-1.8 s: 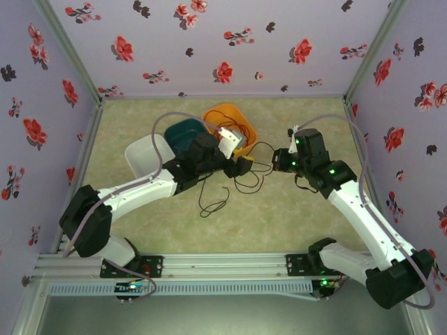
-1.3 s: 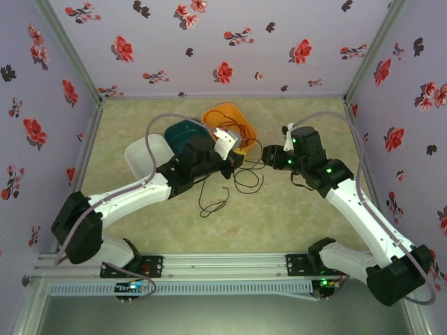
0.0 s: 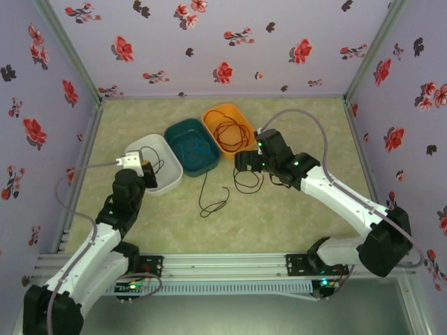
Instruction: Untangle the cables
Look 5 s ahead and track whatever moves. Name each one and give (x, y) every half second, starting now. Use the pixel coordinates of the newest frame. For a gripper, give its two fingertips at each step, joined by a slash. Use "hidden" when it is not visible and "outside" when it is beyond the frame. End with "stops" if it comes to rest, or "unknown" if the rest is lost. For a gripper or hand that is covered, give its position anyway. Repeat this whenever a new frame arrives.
black cable: (152, 163) (154, 171) (154, 176) (154, 176) (154, 176) hidden hidden (154, 176) stops
black cable: (212, 200) (212, 200) (212, 200) (212, 200) (213, 199) (225, 193) (234, 186) (231, 183) (223, 181) (209, 156) (193, 137)
robot's left gripper: (146, 162)/(146, 162) (147, 168)/(147, 168) (137, 168)/(157, 161) (142, 164)/(166, 159) (151, 165)/(175, 161) (173, 162)/(195, 166) (200, 161)/(216, 172) (214, 167)/(228, 174) (224, 172)/(224, 173) (220, 156)/(221, 156) (182, 136)/(183, 136)
robot's right gripper: (240, 159)/(265, 157) (236, 168)/(260, 165) (236, 185)/(250, 185) (224, 190)/(234, 190) (224, 186)/(224, 186) (229, 169)/(229, 169) (240, 155)/(241, 155) (241, 148)/(241, 148) (241, 146)/(241, 146) (250, 148)/(274, 148) (276, 145)/(303, 148)

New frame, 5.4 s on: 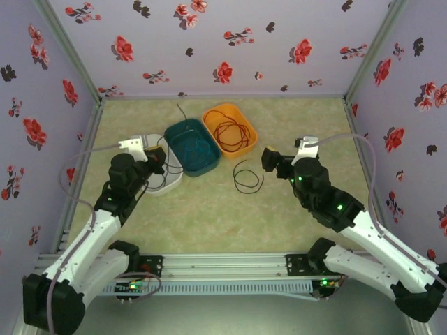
black cable: (172, 146) (159, 162) (157, 165) (155, 167) (156, 172) stops
robot's left gripper: (162, 146)/(162, 146) (148, 160)/(148, 160) (145, 173)/(145, 172) (140, 174)/(141, 173) (138, 175)/(147, 171) (134, 161)/(155, 152) (115, 166)/(139, 153) (115, 181)/(134, 165) (130, 178)/(146, 162) (135, 173)/(150, 158) (138, 171)/(152, 156)
robot's right gripper: (270, 147)/(298, 150) (268, 148)/(295, 150) (265, 149)/(293, 151) (266, 148)/(294, 151) (266, 149)/(293, 152) (262, 158)/(284, 160) (259, 174)/(271, 175) (252, 182)/(267, 184) (252, 183)/(266, 185) (257, 183)/(261, 184) (259, 183)/(259, 183)

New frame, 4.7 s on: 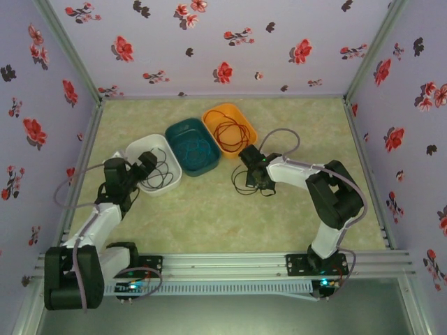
black cable: (244, 181) (240, 175) (236, 169) (232, 164) (228, 168) (223, 172) (222, 169) (220, 167) (218, 171) (225, 174) (230, 172)
robot's left gripper: (137, 171)/(151, 156) (136, 170)/(150, 155) (130, 169)/(147, 156) (194, 154)/(211, 158) (218, 152)/(226, 155) (224, 151)/(224, 151) (224, 147)/(224, 147) (222, 145)/(222, 146) (224, 153)/(224, 153) (228, 157)/(228, 157) (230, 153)/(230, 154)
robot's right gripper: (259, 183)/(259, 183) (258, 180)/(259, 180) (257, 169)/(257, 169) (249, 162)/(250, 162) (249, 163)/(250, 163) (248, 163)/(256, 164) (236, 164)/(251, 165) (232, 169)/(250, 170) (229, 169)/(248, 172) (229, 169)/(245, 174) (226, 174)/(241, 180)

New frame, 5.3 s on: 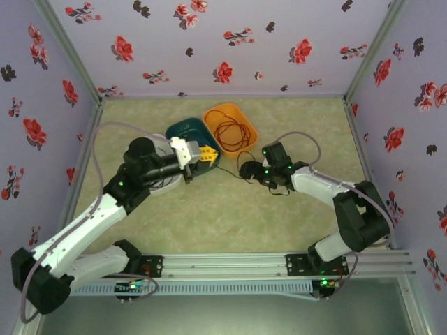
black cable: (234, 167) (219, 163) (192, 164) (163, 151) (144, 146) (142, 152) (145, 154) (148, 153) (149, 152) (151, 149) (156, 153)
robot's left gripper: (216, 153)/(217, 153) (169, 130)/(170, 130) (130, 115)/(130, 115) (118, 106)/(119, 106) (118, 107)/(118, 107) (133, 111)/(133, 111) (141, 97)/(141, 97) (155, 105)/(155, 105) (141, 98)/(141, 98) (148, 94)/(148, 94) (152, 99)/(153, 99)
robot's right gripper: (243, 173)/(261, 179) (267, 170)/(286, 179) (291, 165)/(313, 177) (295, 164)/(318, 176) stops

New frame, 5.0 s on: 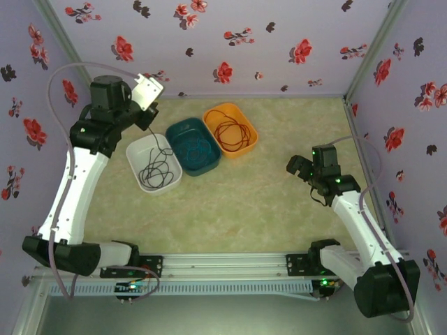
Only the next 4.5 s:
black cable: (156, 153) (159, 161) (158, 168) stops
robot's left gripper: (152, 99)/(153, 99) (156, 114)/(156, 114) (150, 132)/(150, 133) (153, 132)/(153, 132) (157, 138)/(157, 138) (158, 136)/(165, 142) (141, 118)/(163, 130) (109, 157)/(137, 155) (112, 174)/(138, 171) (112, 167)/(138, 164)
robot's right gripper: (295, 164)/(317, 176) (294, 166)/(317, 178) (294, 168)/(316, 180) (294, 168)/(316, 180) (294, 168)/(316, 180) (294, 168)/(316, 180) (296, 167)/(318, 179) (310, 169)/(334, 180) (308, 167)/(333, 173) (309, 154)/(334, 161)

